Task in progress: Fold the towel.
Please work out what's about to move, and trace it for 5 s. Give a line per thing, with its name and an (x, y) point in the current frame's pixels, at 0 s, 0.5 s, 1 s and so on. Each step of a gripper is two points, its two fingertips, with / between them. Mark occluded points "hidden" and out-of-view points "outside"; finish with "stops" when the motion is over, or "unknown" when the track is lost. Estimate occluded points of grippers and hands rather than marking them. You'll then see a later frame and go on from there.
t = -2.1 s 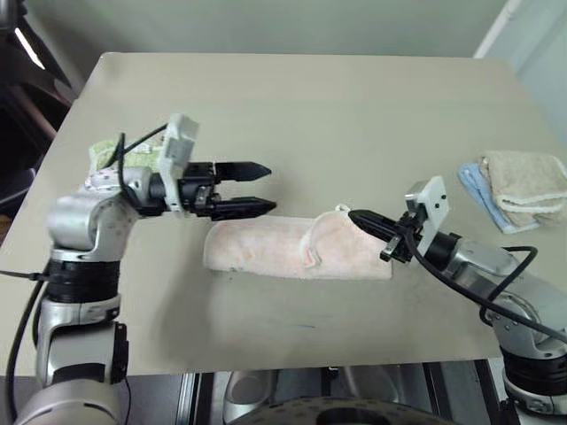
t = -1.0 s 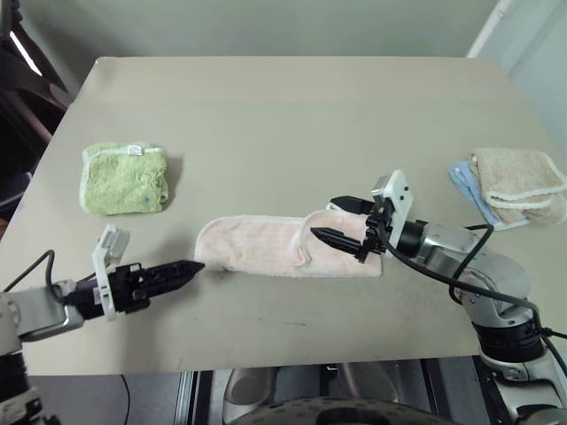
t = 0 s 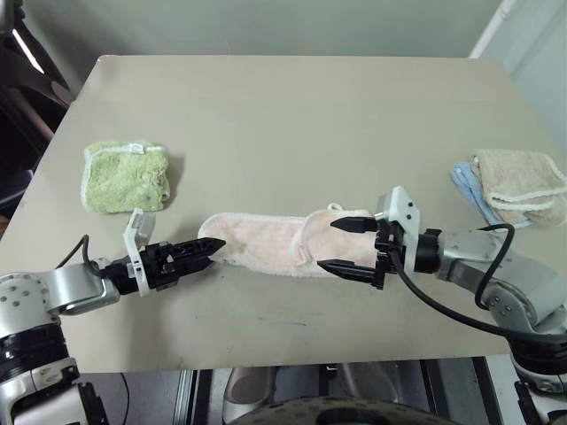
pink towel: (290, 243) (287, 242) (296, 240) (324, 242) (335, 245) (347, 248) (353, 250) stops
left gripper: (226, 242)/(214, 260) (213, 249)/(208, 254) (229, 222)/(225, 225) (310, 230)/(307, 233) (340, 249)/(337, 248) (369, 268)/(368, 263) (388, 279)/(386, 262) (370, 224)/(367, 200) (354, 226)/(351, 218) (350, 234)/(348, 229) (348, 238)/(347, 231)
right gripper: (316, 263)/(330, 224) (317, 266)/(331, 228) (330, 264)/(344, 228) (347, 262)/(366, 227) (366, 267)/(388, 233) (385, 272)/(411, 240) (398, 270)/(426, 239) (386, 238)/(398, 221) (354, 220)/(358, 215) (354, 228)/(356, 226) (362, 242)/(364, 240)

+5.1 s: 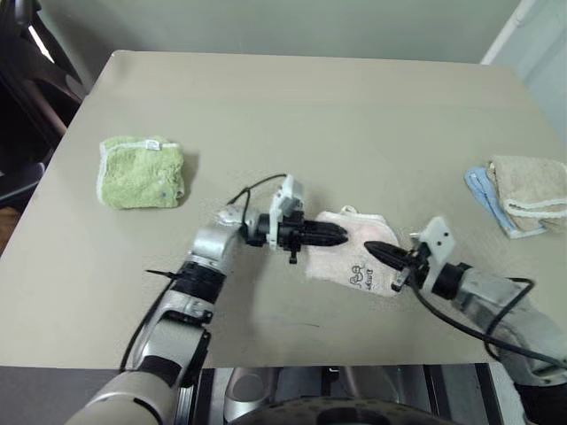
pink towel: (353, 252) (355, 256) (355, 257) (364, 257) (379, 260) (385, 260) (363, 215) (323, 140) (223, 52) (121, 110) (135, 131)
left gripper: (348, 239)/(347, 232) (316, 222)/(307, 206) (309, 242)/(298, 243) (335, 251)/(319, 261) (368, 258)/(348, 267) (367, 263)/(358, 266) (346, 215)/(340, 219) (313, 134)/(306, 141) (216, 37)/(212, 47) (116, 95)/(119, 105) (140, 136)/(143, 144)
right gripper: (363, 244)/(366, 243) (372, 244)/(394, 216) (381, 256)/(404, 221) (388, 273)/(408, 234) (386, 269)/(406, 229) (387, 261)/(411, 223) (381, 254)/(405, 217) (373, 244)/(397, 209) (368, 235)/(391, 201) (369, 233)/(390, 198) (367, 235)/(386, 198)

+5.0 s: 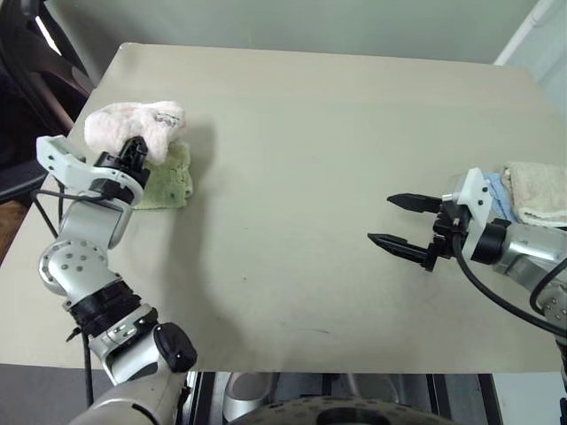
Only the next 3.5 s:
pink towel: (135, 131) (117, 118) (90, 68) (114, 120) (122, 146) (127, 147) (126, 148) (117, 151)
left gripper: (140, 136)/(143, 144) (120, 110)/(122, 120) (94, 65)/(98, 77) (115, 118)/(117, 128) (127, 157)/(128, 170) (134, 149)/(132, 174) (167, 191)/(160, 208) (297, 205)/(282, 162)
right gripper: (367, 235)/(386, 198) (368, 235)/(387, 199) (366, 237)/(385, 201) (364, 244)/(383, 209) (366, 241)/(385, 207) (367, 240)/(385, 205) (375, 233)/(394, 197) (386, 227)/(408, 190)

